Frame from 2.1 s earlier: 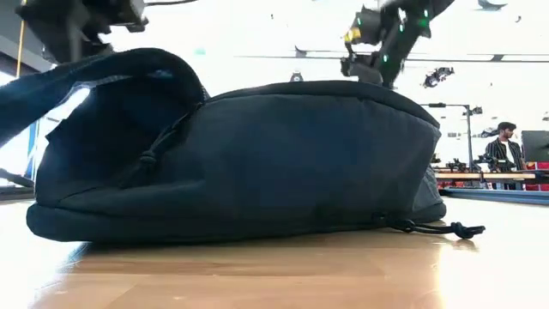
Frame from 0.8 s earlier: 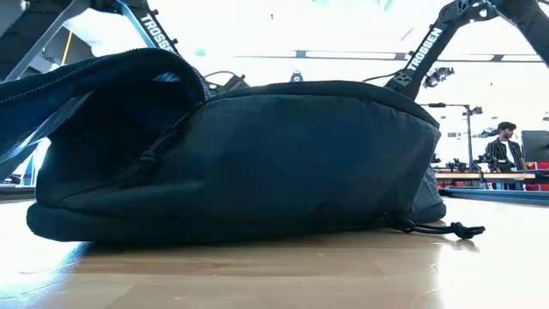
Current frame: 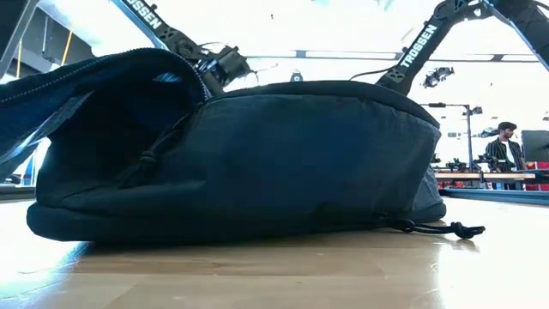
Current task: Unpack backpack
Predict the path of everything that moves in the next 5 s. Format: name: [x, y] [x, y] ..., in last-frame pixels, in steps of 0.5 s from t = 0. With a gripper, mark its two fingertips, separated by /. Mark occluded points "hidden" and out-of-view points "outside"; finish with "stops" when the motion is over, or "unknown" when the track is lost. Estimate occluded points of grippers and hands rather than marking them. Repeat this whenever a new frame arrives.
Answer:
dark backpack: [227, 156] [227, 156] [227, 156] [227, 156] [227, 156] [227, 156] [227, 156] [227, 156] [227, 156] [226, 158] [217, 166]
translucent plastic box: hidden hidden hidden hidden hidden hidden hidden hidden [333, 71] [292, 80] [242, 102]
robot's left gripper: [254, 147]/[254, 147] [249, 185]/[249, 185] [244, 167]/[244, 167] [254, 175]/[254, 175] [266, 192]/[266, 192] [267, 191]/[267, 191] [273, 186]/[273, 186] [259, 155]/[259, 155] [209, 97]/[209, 97] [201, 86]/[201, 86] [200, 81]/[200, 81]
robot's right gripper: [316, 168]/[331, 188] [309, 177]/[327, 192] [315, 179]/[330, 195] [316, 177]/[329, 195] [311, 175]/[324, 194] [311, 157]/[323, 178] [296, 144]/[306, 167] [317, 156]/[321, 163] [324, 58]/[326, 72] [260, 66]/[267, 88] [209, 92]/[218, 117]

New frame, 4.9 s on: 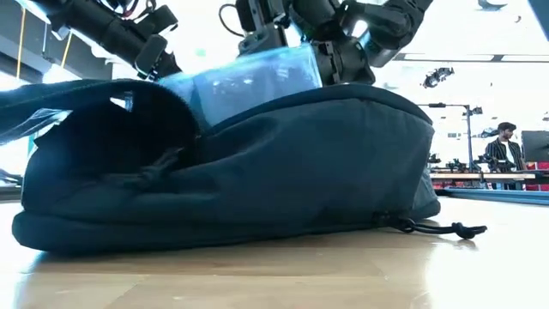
dark backpack: [219, 167] [211, 164] [203, 161] [201, 158] [199, 156] [188, 153] [178, 150] [170, 147] [171, 145] [172, 142] [176, 145]
translucent plastic box: [242, 99] [241, 116] [240, 130] hidden hidden hidden hidden hidden hidden hidden hidden
robot's left gripper: [200, 82]/[200, 82] [198, 82]/[198, 82] [198, 81]/[198, 81] [199, 80]/[199, 80] [196, 95]/[196, 95] [62, 41]/[61, 41] [70, 72]/[12, 61] [95, 109]/[92, 109] [186, 46]/[186, 46] [170, 37]/[170, 37] [188, 88]/[188, 89]
robot's right gripper: [205, 90]/[214, 116] [223, 114]/[235, 137] [212, 81]/[234, 145] [286, 109]/[310, 149] [260, 112]/[281, 150] [258, 120]/[276, 153] [256, 124]/[274, 157] [256, 125]/[272, 161] [236, 105]/[251, 144] [255, 129]/[271, 155] [355, 145]/[368, 145]

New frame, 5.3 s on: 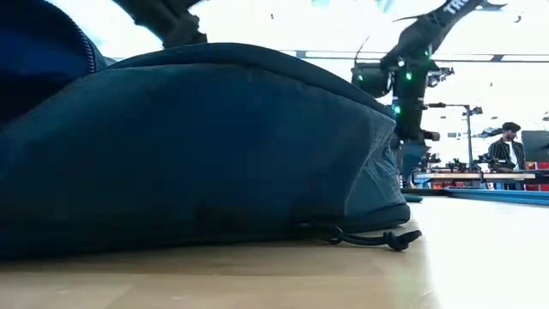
teal-edged tablet: [379, 197] [376, 197] [376, 197] [376, 197] hidden hidden hidden [427, 204] [461, 206] [468, 207] [473, 203]
robot's left gripper: [231, 66]/[231, 67] [278, 111]/[279, 112] [303, 167]/[303, 167] [281, 172]/[281, 172] [278, 181]/[278, 181] [249, 177]/[249, 177] [309, 156]/[309, 156] [365, 140]/[365, 140] [437, 193]/[437, 193] [425, 216]/[425, 216] [417, 239]/[417, 239]
robot's right gripper: [388, 181]/[403, 178] [340, 172]/[353, 182] [386, 179]/[399, 185] [389, 198]/[402, 205] [363, 189]/[375, 199] [351, 186]/[362, 197] [350, 198]/[357, 202] [432, 173]/[436, 179] [422, 182]/[427, 185] [432, 196]/[437, 214] [427, 193]/[431, 213]

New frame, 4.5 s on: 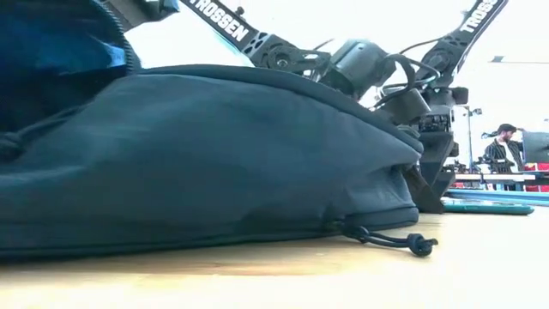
dark backpack: [186, 152] [187, 152] [182, 152] [156, 153] [154, 151] [153, 155] [161, 156] [171, 156] [175, 157] [177, 156] [175, 152]
teal-edged tablet: [468, 207] [473, 203] [470, 179] [409, 141] [322, 103] [291, 114] [291, 133] [292, 131] [304, 131] [313, 140] hidden
robot's left gripper: [425, 216]/[425, 216] [417, 239]/[417, 239] [419, 234]/[419, 234] [343, 110]/[343, 110] outside outside [29, 158]/[29, 158] [131, 146]/[131, 146] [104, 122]/[104, 122] [109, 117]/[109, 117] [132, 124]/[132, 124]
robot's right gripper: [432, 196]/[437, 214] [427, 193]/[431, 213] [445, 197]/[445, 207] [382, 132]/[382, 133] [277, 56]/[277, 57] [258, 123]/[258, 124] [271, 165]/[272, 166] [265, 170]/[271, 178] [281, 145]/[294, 161] [326, 141]/[335, 145] [311, 153]/[313, 155]

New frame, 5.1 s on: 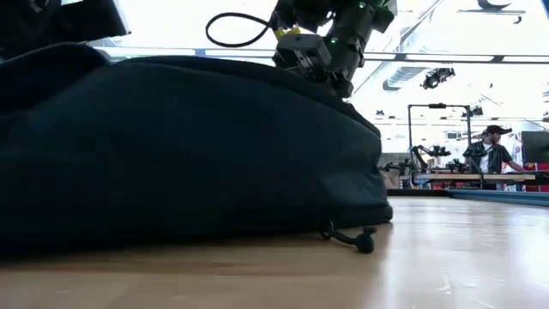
dark backpack: [174, 151] [175, 148] [176, 146] [178, 151] [180, 152] [181, 156] [182, 165] [189, 171] [208, 171] [218, 170] [219, 159]
teal-edged tablet: hidden [308, 131] [310, 124] [297, 107] [268, 67] [250, 81] [234, 106] [221, 111] [222, 110] [227, 116] [235, 127]
robot's left gripper: [133, 128]/[133, 128] [133, 128]/[133, 128] [133, 128]/[133, 128] [141, 118]/[141, 118] [155, 11]/[155, 11] outside outside [58, 119]/outside [46, 92]/[2, 107] [66, 126]/[41, 146] [124, 25]/[124, 25]
robot's right gripper: [303, 151]/[304, 151] [304, 124]/[304, 125] [292, 138]/[299, 158] [298, 97]/[298, 98] [245, 40]/[245, 41] [211, 67]/[213, 70] [237, 108]/[250, 124] [242, 108]/[255, 126] [248, 99]/[260, 119] [258, 96]/[270, 115] [276, 115]/[290, 125]

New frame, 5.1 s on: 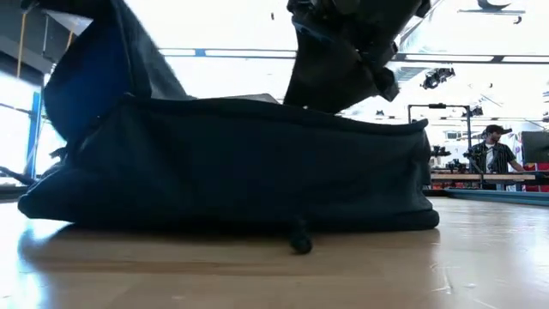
dark backpack: [219, 154] [204, 142] [190, 153] [186, 159] [189, 160] [190, 161] [196, 164] [201, 167] [205, 165] [206, 164] [202, 174]
robot's left gripper: [134, 6]/[134, 6] outside outside outside outside outside outside [242, 21]/[242, 21] outside [332, 6]/[333, 9] outside
robot's right gripper: [284, 117]/[299, 126] [214, 113]/[234, 128] [256, 105]/[273, 116] [317, 57]/[331, 70] [319, 57]/[332, 70] [320, 61]/[334, 74] [320, 61]/[334, 74] [321, 58]/[335, 70] [408, 99]/[417, 101] outside [354, 56]/[365, 63]

